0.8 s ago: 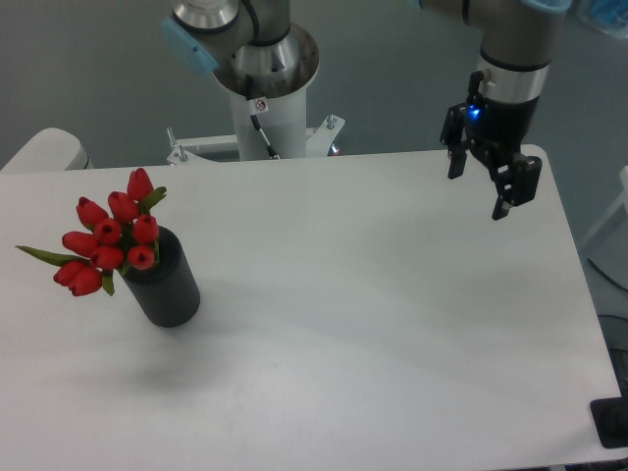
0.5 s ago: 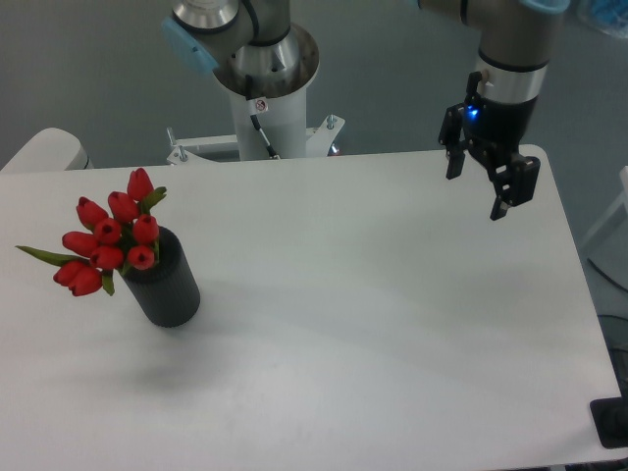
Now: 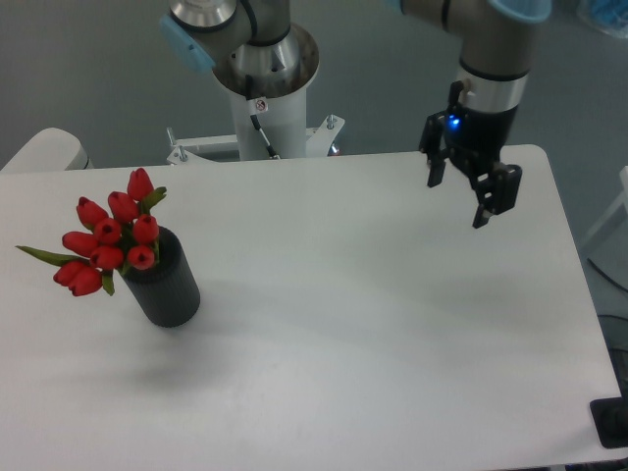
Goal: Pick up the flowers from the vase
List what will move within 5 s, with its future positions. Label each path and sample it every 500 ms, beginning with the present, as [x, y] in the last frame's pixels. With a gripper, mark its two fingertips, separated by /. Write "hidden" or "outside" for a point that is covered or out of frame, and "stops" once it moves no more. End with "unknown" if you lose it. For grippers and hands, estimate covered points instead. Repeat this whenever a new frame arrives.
red tulip bouquet: [110, 241] [110, 241] [110, 241] [110, 241] [110, 241] [110, 241] [110, 241] [109, 241] [106, 241] [97, 238] [97, 242]
gripper: [476, 222]/[434, 185] [395, 241]/[354, 203] [326, 243]/[282, 207] [261, 242]/[219, 201] [197, 245]/[163, 198] [180, 253]/[149, 206] [174, 261]/[143, 215] [158, 259]/[127, 212] [152, 262]/[120, 214] [143, 265]/[113, 216] [136, 264]/[115, 231]

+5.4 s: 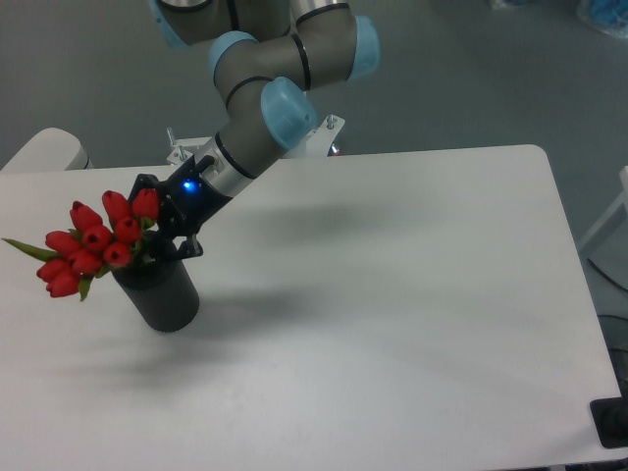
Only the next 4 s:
red tulip bouquet: [99, 246] [104, 250] [96, 237] [82, 211] [68, 187] [53, 165] [113, 173] [228, 186] [343, 198]
dark cylindrical vase: [157, 282] [161, 284] [161, 284] [161, 284] [164, 282] stops
gripper: [135, 264]/[122, 243] [142, 267]/[129, 247] [133, 254]/[117, 234] [125, 238]/[107, 217] [94, 203]/[75, 181] [85, 192]/[64, 169] [134, 201]/[110, 178] [292, 223]/[267, 206] [379, 232]/[353, 219]

